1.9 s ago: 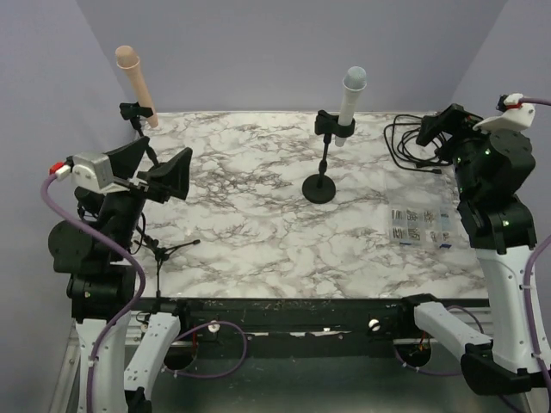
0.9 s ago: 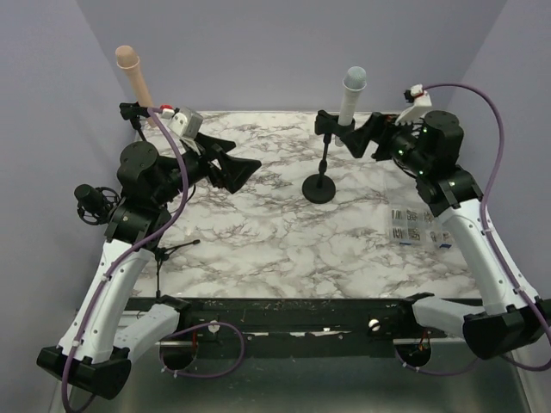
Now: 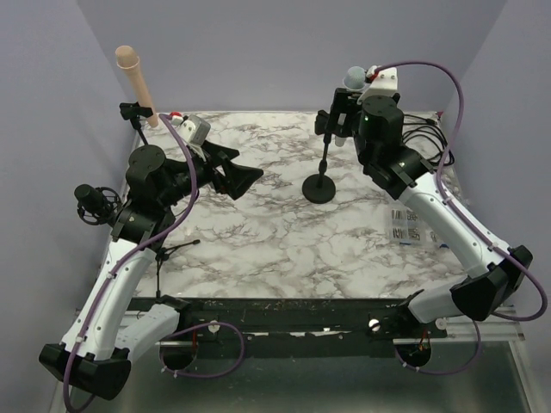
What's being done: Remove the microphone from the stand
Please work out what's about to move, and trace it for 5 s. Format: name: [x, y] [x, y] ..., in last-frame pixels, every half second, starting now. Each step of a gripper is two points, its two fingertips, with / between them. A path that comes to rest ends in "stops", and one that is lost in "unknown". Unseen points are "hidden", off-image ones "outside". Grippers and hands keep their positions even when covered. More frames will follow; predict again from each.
white microphone: [349, 106] [349, 106] [345, 105] [319, 110] [301, 122] [286, 131] [276, 133] [270, 134] stops
black round-base microphone stand: [325, 158] [325, 158] [324, 158] [301, 165] [285, 182] [272, 195] [266, 198] [261, 200] stops
robot's left gripper: [240, 152]/[263, 169] [241, 152]/[264, 169] [243, 152]/[265, 169] [248, 155]/[269, 171] [244, 156]/[269, 170] [243, 156]/[267, 174] [244, 157]/[268, 174] [247, 162]/[266, 174] [250, 163]/[264, 173] [251, 163]/[265, 173] [245, 159]/[267, 173]
robot's right gripper: [333, 106]/[367, 109] [337, 104]/[362, 106] [335, 106]/[349, 105] [308, 115]/[322, 111] [286, 131]/[296, 125] [277, 139]/[286, 132] [265, 141]/[274, 134] [260, 143]/[269, 136] [261, 140]/[271, 134] [263, 142]/[273, 136] [258, 146]/[268, 139]

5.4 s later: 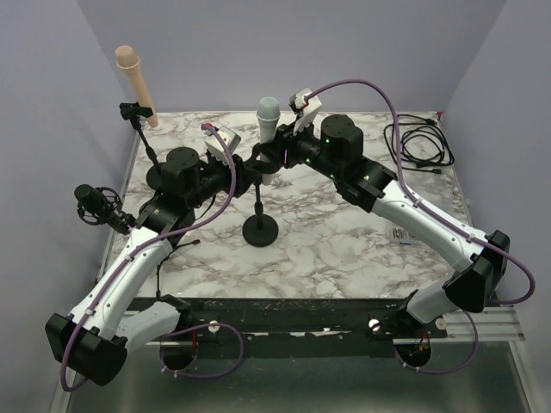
white microphone: [268, 139] [285, 131] [307, 120] [317, 151] [325, 189] [334, 214] [348, 221] [358, 234] [362, 249] stops
robot's left gripper: [252, 166]/[259, 170] [250, 164]/[260, 171] [241, 163]/[267, 180] [239, 159]/[264, 175] [255, 163]/[263, 169] [262, 170]/[269, 174] [258, 183]/[270, 189] [250, 163]/[274, 177] [241, 169]/[266, 185] stops
robot's right gripper: [258, 147]/[268, 140] [262, 117]/[275, 110] [298, 114]/[313, 109] [310, 177]/[323, 173] [321, 208]/[333, 205] [326, 210]/[338, 207] [341, 211]/[353, 209] [356, 230]/[368, 229] [357, 249]/[369, 249] [354, 251]/[371, 250] [343, 231]/[370, 230]

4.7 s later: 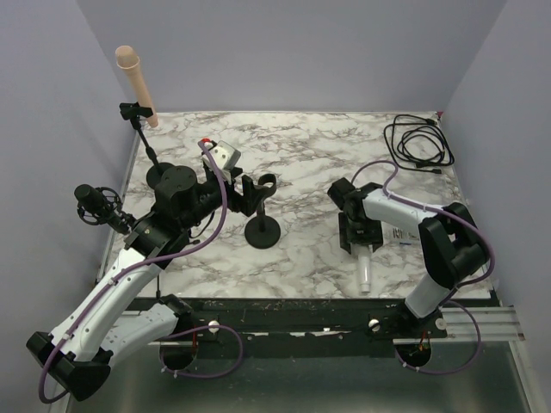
black round-base microphone stand: [262, 213] [262, 213] [262, 213] [262, 213] [261, 209] [276, 188] [316, 159] [325, 156] stops
robot's left gripper: [244, 170]/[268, 187] [244, 170]/[269, 187] [240, 170]/[267, 186] [225, 168]/[256, 184] [223, 167]/[254, 181] [218, 166]/[250, 180] [218, 166]/[250, 180] [220, 166]/[252, 180] [224, 167]/[256, 181] [207, 167]/[240, 182] [157, 197]/[194, 209]
robot's right gripper: [352, 250]/[374, 250] [335, 216]/[363, 216] [274, 231]/[293, 216] [253, 225]/[267, 211] [254, 211]/[260, 206] [270, 185]/[276, 182] [310, 155]/[317, 155] [319, 153]/[326, 153] [310, 155]/[338, 157] [287, 183]/[312, 179] [189, 231]/[206, 210]

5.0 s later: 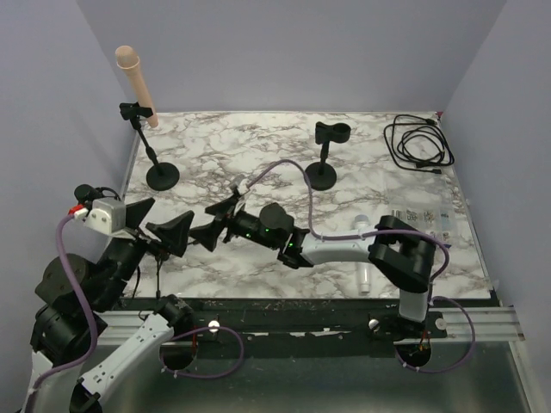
black microphone: [102, 209] [102, 209] [104, 206] [119, 198] [209, 147] [249, 148] [255, 147] stops
black tripod stand with shock mount: [141, 237] [141, 237] [143, 235] [155, 227] [229, 185] [263, 182] [269, 182] stops
robot's left gripper: [156, 198]/[193, 209] [128, 218]/[167, 230] [128, 221]/[167, 234] [124, 221]/[165, 234] [145, 210]/[184, 224] [205, 198]/[236, 213] [230, 180]/[260, 193] [242, 164]/[267, 166] [254, 166]/[275, 170] [252, 168]/[273, 174] [252, 168]/[273, 174]
robot's right gripper: [188, 232]/[204, 211] [139, 245]/[156, 224] [138, 238]/[146, 229] [154, 226]/[159, 221] [224, 185]/[230, 183] [258, 184]/[265, 183] [255, 188]/[286, 180] [266, 215]/[289, 214] [268, 196]/[274, 208] [266, 197]/[267, 204] [268, 202]/[268, 203]

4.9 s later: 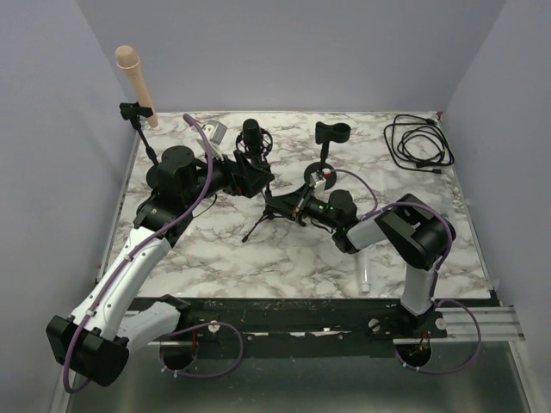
black microphone: [255, 147] [258, 143] [260, 141] [261, 142] [263, 143] [263, 143] [263, 143] [263, 142] [263, 134] [257, 107] [258, 118]
robot's left gripper: [252, 168]/[273, 174] [250, 168]/[272, 175] [241, 167]/[265, 173] [234, 166]/[259, 172] [230, 161]/[257, 168] [233, 123]/[267, 128] [246, 124]/[275, 130] [252, 124]/[272, 128] [256, 120]/[269, 123] [250, 90]/[265, 94] [208, 86]/[224, 95]
robot's right gripper: [267, 203]/[268, 204] [272, 198]/[274, 199] [270, 197]/[274, 197] [267, 200]/[283, 197] [281, 199]/[307, 193] [315, 209]/[341, 205] [329, 209]/[356, 205] [329, 211]/[356, 207] [328, 211]/[356, 207] [325, 213]/[353, 209] [328, 209]/[356, 205]

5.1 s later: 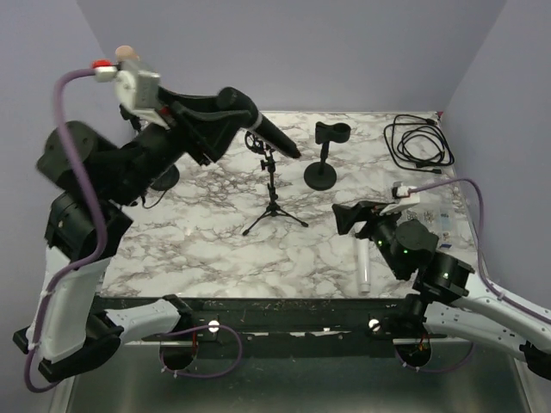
black microphone: [259, 122] [322, 213] [343, 243] [343, 246] [340, 245] [338, 247] stops
robot's left gripper: [234, 98]/[248, 107] [329, 191]/[339, 195] [344, 210]/[355, 212] [343, 212]/[354, 212] [337, 212]/[347, 212] [334, 216]/[345, 215] [329, 219]/[347, 217] [327, 213]/[352, 212] [326, 172]/[349, 182] [234, 176]/[258, 178] [229, 169]/[251, 170]
robot's right gripper: [336, 203]/[363, 201] [396, 190]/[417, 190] [396, 194]/[418, 193] [401, 196]/[424, 196] [400, 197]/[423, 197] [398, 197]/[421, 197] [398, 197]/[421, 197] [397, 197]/[420, 197] [365, 195]/[391, 197] [296, 189]/[323, 186] [277, 156]/[297, 160]

